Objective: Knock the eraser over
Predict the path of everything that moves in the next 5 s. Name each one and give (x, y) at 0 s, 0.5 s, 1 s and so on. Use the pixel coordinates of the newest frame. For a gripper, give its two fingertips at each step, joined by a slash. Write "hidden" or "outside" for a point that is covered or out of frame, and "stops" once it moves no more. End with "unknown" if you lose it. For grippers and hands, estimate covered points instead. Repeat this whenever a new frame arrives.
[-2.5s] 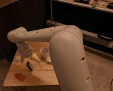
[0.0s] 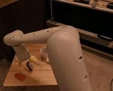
robot's right gripper: (37, 66)/(21, 68) (34, 67)/(26, 68) (33, 68)/(32, 68) (36, 67)/(35, 66) (38, 67)/(37, 67) (38, 66)/(37, 66) (39, 63)/(38, 63) (39, 64)/(38, 63) (38, 64)/(37, 64) (37, 64)/(36, 64) (36, 64)/(35, 64)

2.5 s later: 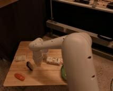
robot's right gripper: (38, 66)/(37, 66) (39, 63)/(38, 63) (39, 64)/(38, 63) (38, 64)/(37, 64) (37, 64)/(36, 64) (36, 64)/(35, 64) (36, 64)/(35, 64) stops

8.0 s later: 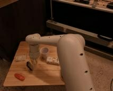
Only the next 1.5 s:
robot's right gripper: (35, 65)/(34, 65) (33, 66)/(33, 66) (32, 66)/(31, 66) (29, 66)/(29, 66)

